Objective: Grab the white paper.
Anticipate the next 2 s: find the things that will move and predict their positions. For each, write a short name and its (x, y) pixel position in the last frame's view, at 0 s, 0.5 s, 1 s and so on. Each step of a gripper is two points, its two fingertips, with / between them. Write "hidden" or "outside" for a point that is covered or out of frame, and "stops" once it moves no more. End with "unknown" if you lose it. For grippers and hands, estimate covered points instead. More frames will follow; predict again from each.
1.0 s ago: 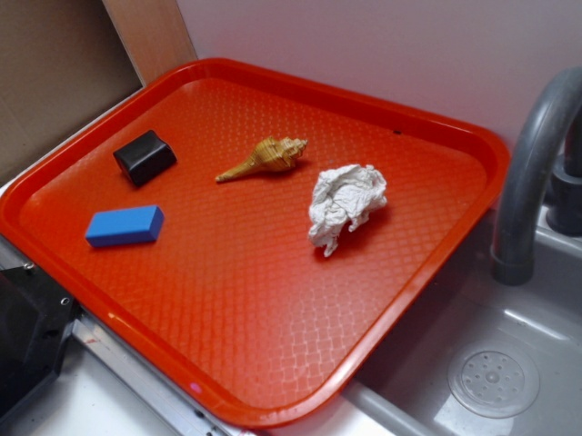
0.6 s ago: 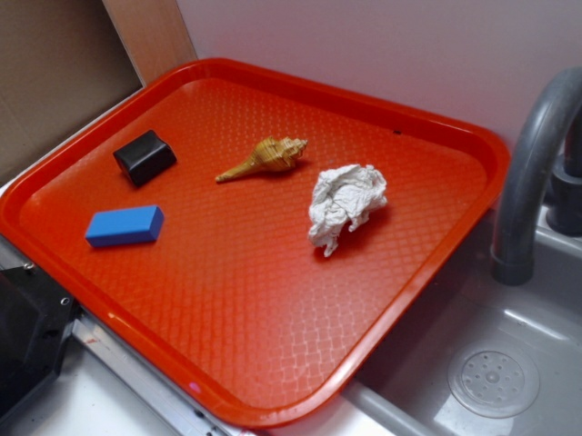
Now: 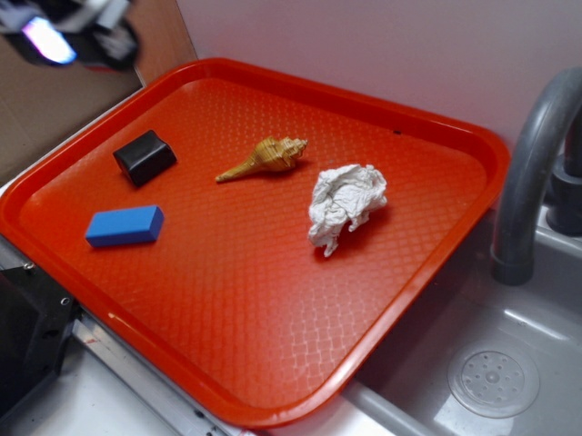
crumpled white paper: (346, 203) (346, 203) (346, 203) (350, 209) (358, 219)
robot's right gripper: (71, 47)/(122, 47) (237, 99)/(298, 112) (316, 138)/(378, 163) (334, 189)/(391, 226) (340, 207)/(390, 243)

